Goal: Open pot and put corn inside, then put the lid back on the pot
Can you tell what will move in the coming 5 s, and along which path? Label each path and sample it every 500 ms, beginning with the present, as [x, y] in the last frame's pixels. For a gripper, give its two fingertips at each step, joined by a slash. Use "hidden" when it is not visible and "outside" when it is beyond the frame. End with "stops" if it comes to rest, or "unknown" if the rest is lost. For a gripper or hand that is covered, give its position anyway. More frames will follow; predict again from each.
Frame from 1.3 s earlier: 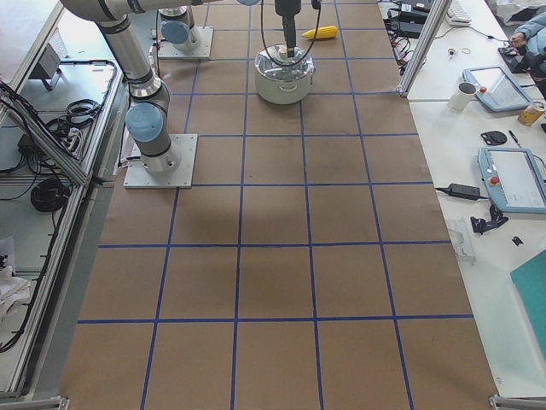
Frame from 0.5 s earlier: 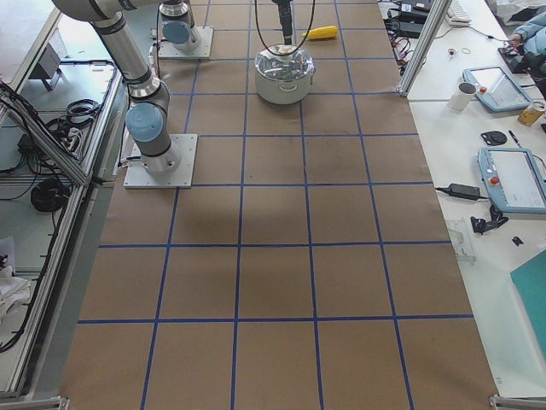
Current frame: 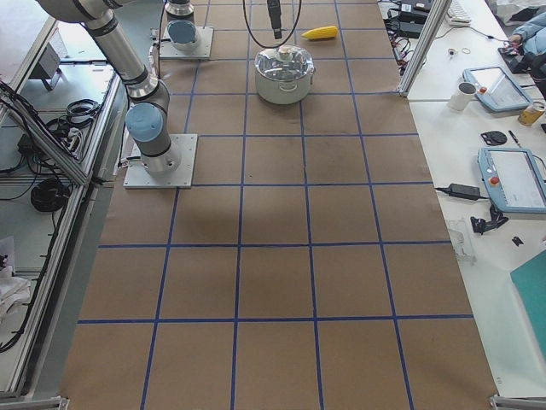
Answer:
glass pot lid: [284, 62] [284, 62] [284, 62] [284, 62] [284, 62] [284, 62] [284, 62] [284, 62] [285, 61] [290, 54] [304, 64]
yellow corn cob: [321, 32] [321, 32] [321, 32] [321, 32] [321, 31] [317, 20] [314, 8] [312, 1] [311, 0] hidden hidden
left gripper: [278, 38]/[276, 32] [285, 38]/[283, 31] [291, 37]/[290, 30] [297, 41]/[295, 34] [299, 52]/[298, 46] [294, 55]/[293, 49] [289, 57]/[289, 52] [286, 59]/[286, 54] [287, 57]/[287, 53] [292, 50]/[292, 46] [308, 59]/[308, 56]
right gripper: outside outside outside [325, 34]/[328, 27] [323, 37]/[326, 30] [320, 24]/[322, 18] [317, 12]/[319, 7] [315, 4]/[317, 0] outside outside outside

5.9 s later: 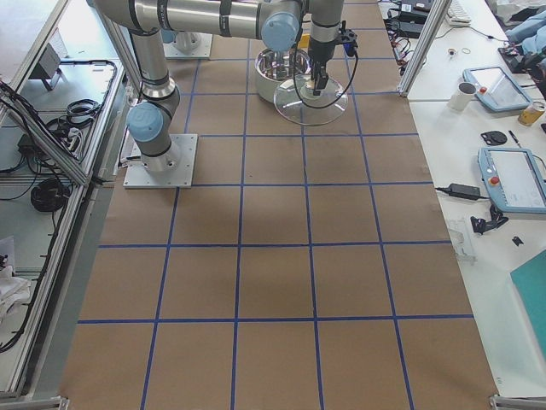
glass pot lid: [311, 100] [309, 102] [307, 103] [305, 103] [303, 102] [301, 96] [299, 80] [298, 64] [295, 55] [290, 56] [287, 57]
yellow corn cob: [296, 41] [289, 55] [282, 69] [284, 71] [285, 73] stops
left gripper: [317, 95]/[318, 91] [315, 97]/[317, 92] [313, 98]/[316, 94] [311, 98]/[314, 94] [309, 98]/[312, 93] [307, 92]/[309, 88] [304, 76]/[306, 72] [302, 60]/[302, 56] [298, 51]/[298, 48] [293, 53]/[293, 49] [289, 54]/[289, 51]
right gripper: [299, 45]/[299, 39] [292, 51]/[292, 45] [285, 56]/[286, 50] outside outside outside outside outside outside outside outside

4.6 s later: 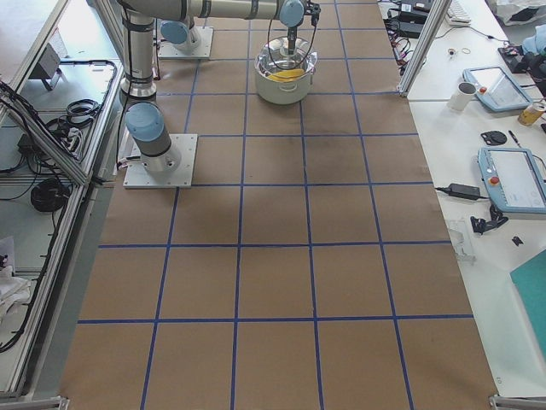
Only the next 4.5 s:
left gripper: [291, 53]/[291, 50] [289, 54]/[289, 51] [288, 56]/[288, 52] [289, 57]/[289, 53] [296, 58]/[294, 53] [302, 60]/[300, 53] [305, 60]/[302, 53] [305, 60]/[301, 53] [307, 62]/[303, 55] [308, 64]/[305, 57]

